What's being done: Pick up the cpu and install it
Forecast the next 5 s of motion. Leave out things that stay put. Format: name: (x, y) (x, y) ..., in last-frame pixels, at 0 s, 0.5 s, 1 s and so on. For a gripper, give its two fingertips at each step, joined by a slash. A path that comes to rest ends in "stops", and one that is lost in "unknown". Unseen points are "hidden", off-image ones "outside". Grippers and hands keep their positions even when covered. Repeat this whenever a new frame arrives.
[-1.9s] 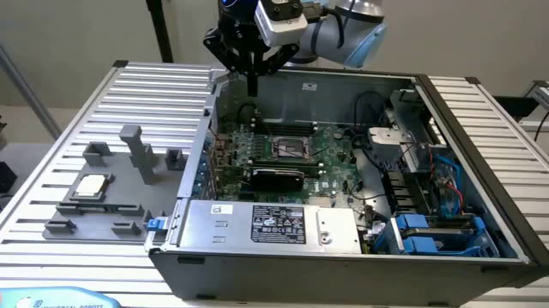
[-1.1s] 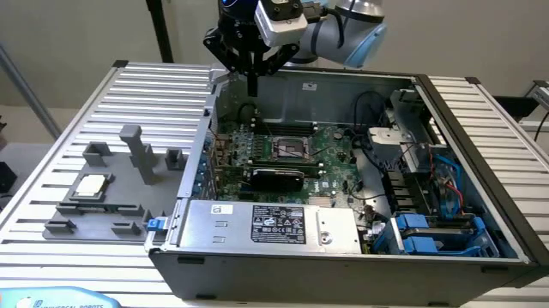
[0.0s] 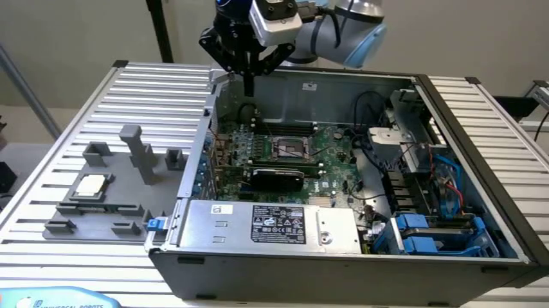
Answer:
gripper: (251, 96)/(251, 96) (237, 96)/(236, 96) (222, 96)/(222, 96) (207, 95)/(207, 95) (193, 95)/(192, 95) (178, 95)/(178, 95) (163, 94)/(163, 94) (148, 94)/(148, 94) (133, 94)/(132, 94) (118, 93)/(117, 93) (102, 93)/(102, 93)

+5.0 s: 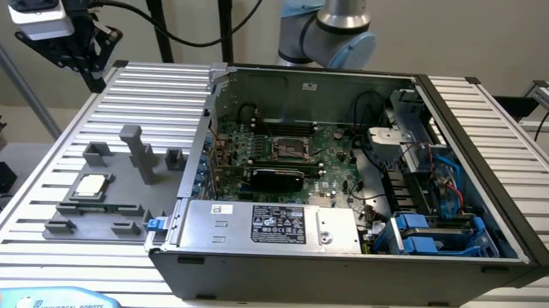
gripper: (102, 93)/(102, 93) (88, 94)/(87, 94) (74, 96)/(73, 96) (60, 98)/(59, 98) (49, 101)/(49, 101) (49, 101)/(49, 101) (49, 101)/(49, 101) (49, 101)/(48, 101) (56, 102)/(42, 101) (61, 102)/(36, 100) (66, 105)/(35, 103)

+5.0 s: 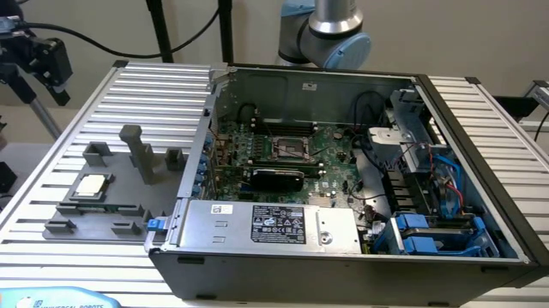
gripper: (66, 105)/(35, 103) (68, 110)/(37, 108) (70, 116)/(39, 113) (75, 120)/(44, 118) (77, 127)/(47, 124) (78, 134)/(48, 132) (80, 139)/(49, 137) (84, 143)/(50, 141) (86, 147)/(52, 145) (88, 151)/(55, 149) (91, 155)/(58, 152)

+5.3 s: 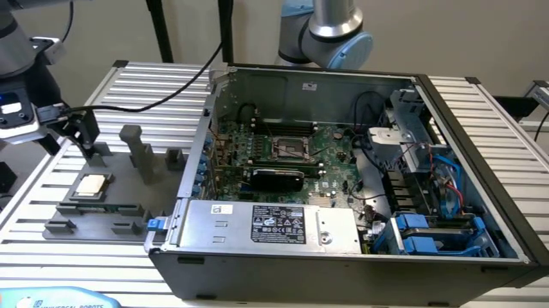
gripper: (92, 157)/(60, 155) (94, 161)/(62, 159) (97, 165)/(65, 163) (99, 169)/(67, 166) (101, 172)/(70, 170) (102, 175)/(72, 173) (104, 177)/(74, 176) (106, 180)/(76, 179) (108, 183)/(78, 182) stops

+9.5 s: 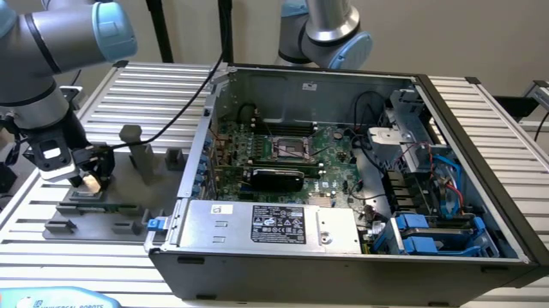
square silver CPU: (91, 185) (89, 182) (87, 180) (85, 177) (84, 175) (78, 168) (73, 159) (68, 151) (70, 141) (74, 131) (78, 121)
gripper: (108, 187)/(79, 186) (107, 187)/(81, 186) (106, 187)/(82, 186) (104, 185)/(80, 184) (100, 178)/(76, 178) (95, 171)/(70, 170) (90, 163)/(65, 162) (86, 154)/(59, 153) (84, 145)/(56, 144) (87, 136)/(58, 135) (93, 126)/(63, 124)

